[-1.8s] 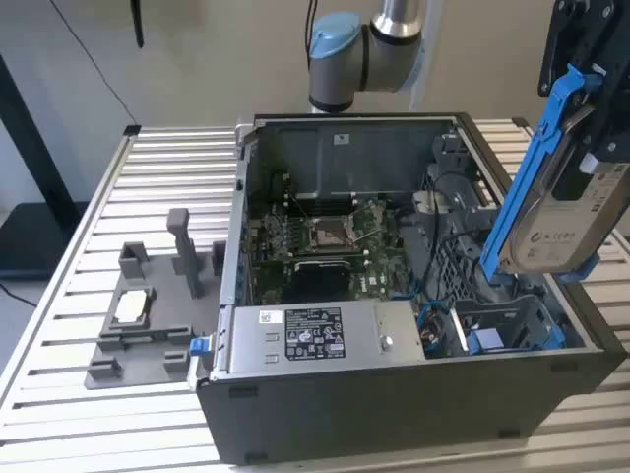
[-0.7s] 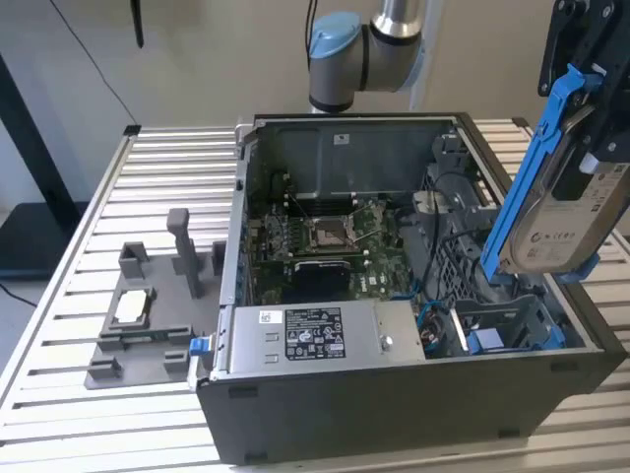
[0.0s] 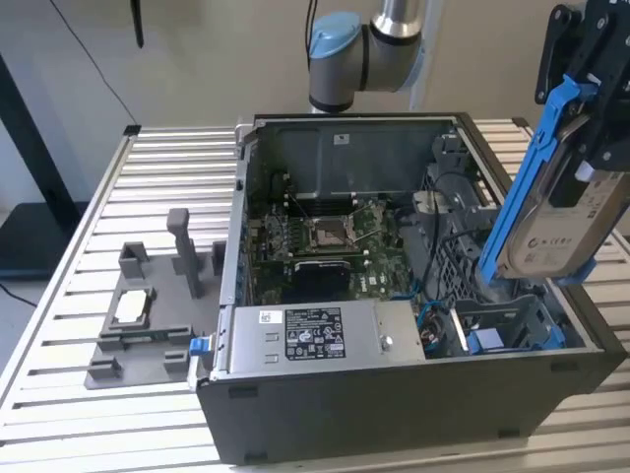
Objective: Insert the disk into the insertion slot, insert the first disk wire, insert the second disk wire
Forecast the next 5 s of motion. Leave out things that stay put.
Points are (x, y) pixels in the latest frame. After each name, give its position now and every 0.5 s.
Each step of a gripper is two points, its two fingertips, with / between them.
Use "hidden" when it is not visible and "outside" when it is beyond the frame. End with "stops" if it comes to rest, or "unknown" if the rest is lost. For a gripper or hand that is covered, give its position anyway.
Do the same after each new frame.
hard disk in blue caddy: (571, 190) (566, 199) (561, 209) (555, 218) (550, 226) (545, 234) (540, 241) (536, 247) (534, 250) stops
black two-finger gripper: (563, 204)/(557, 193) (558, 214)/(552, 203) (552, 224)/(546, 213) (547, 232)/(541, 221) (541, 240)/(536, 229) (535, 247)/(531, 236) (531, 254)/(526, 243) (528, 260)/(523, 249) (525, 263)/(520, 252) (523, 266)/(518, 255) (522, 268)/(517, 257)

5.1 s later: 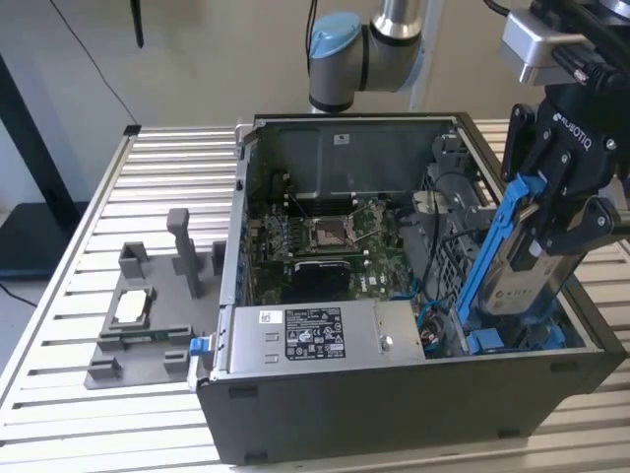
hard disk in blue caddy: (532, 255) (529, 260) (526, 266) (522, 273) (520, 278) (518, 282) (494, 330) (491, 341) stops
black two-finger gripper: (522, 268)/(517, 257) (520, 272)/(515, 261) (517, 278)/(513, 267) (514, 284)/(509, 273) (513, 288)/(507, 275) (513, 290)/(506, 274) (516, 292)/(498, 255) (519, 285)/(501, 248) (514, 272)/(495, 236) (506, 257)/(489, 223) (500, 245)/(483, 213)

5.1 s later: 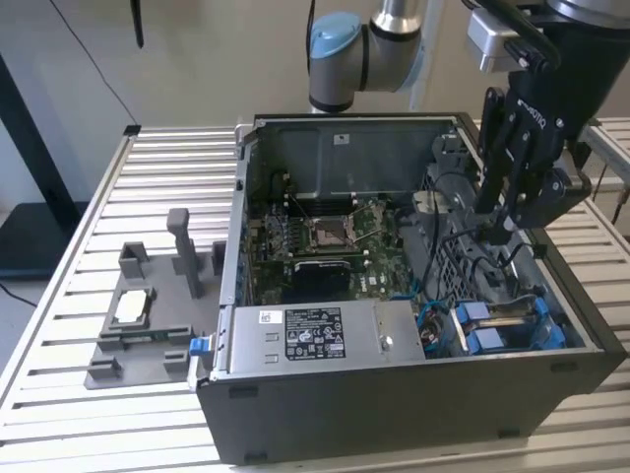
black two-finger gripper: (499, 243)/(482, 212) (495, 241)/(479, 210) (493, 239)/(477, 209) (493, 240)/(477, 210) (494, 242)/(477, 211) (494, 244)/(478, 213) (495, 246)/(478, 215) (495, 246)/(478, 216) (489, 241)/(481, 228) (486, 239)/(482, 234) (486, 239)/(482, 234)

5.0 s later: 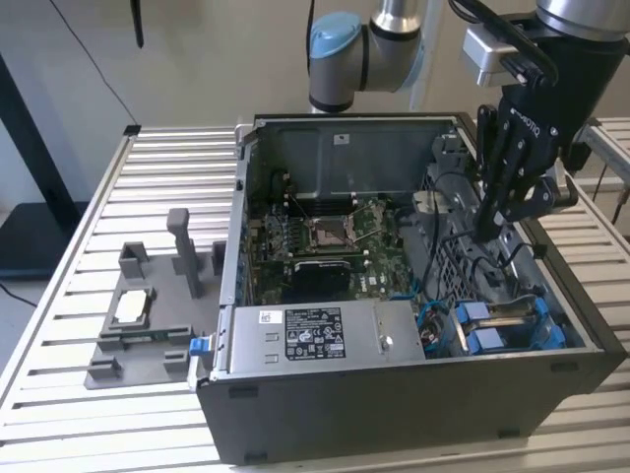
black disk cable: (454, 248) (454, 248) (456, 249) (460, 250) (464, 251) (469, 252) (474, 253) (478, 255) (483, 258) (487, 261) (490, 262)
black two-finger gripper: (486, 239)/(482, 234) (487, 240)/(483, 234) (489, 243)/(485, 237) (492, 248)/(488, 242) (497, 254)/(493, 247) (502, 260)/(498, 253) (507, 265)/(503, 259) (512, 271)/(508, 264) (517, 278)/(512, 271) (522, 285)/(517, 278) (523, 291)/(518, 283)

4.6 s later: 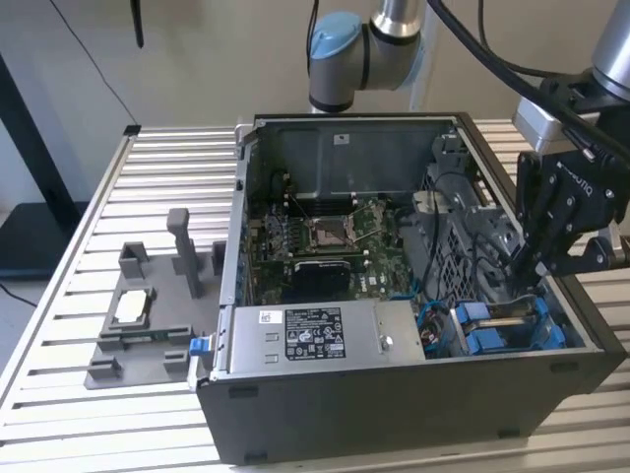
black two-finger gripper: (523, 287)/(518, 279) (523, 292)/(518, 284) (523, 297)/(518, 289) (523, 300)/(518, 292) (522, 302)/(517, 295) (522, 305)/(517, 298) (521, 306)/(516, 299) stops

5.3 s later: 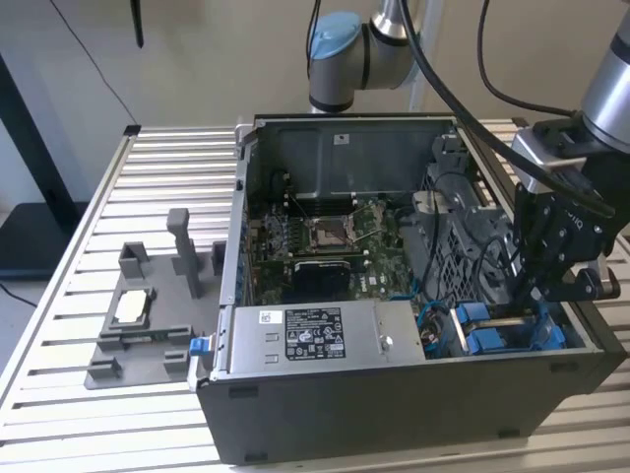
black two-finger gripper: (520, 310)/(515, 303) (519, 311)/(514, 303) (521, 309)/(515, 300) (525, 304)/(518, 291) (531, 297)/(522, 280) (541, 279)/(532, 263) (542, 268)/(532, 252) (540, 261)/(530, 246) (539, 260)/(529, 244) (542, 258)/(532, 242) (546, 257)/(536, 241)

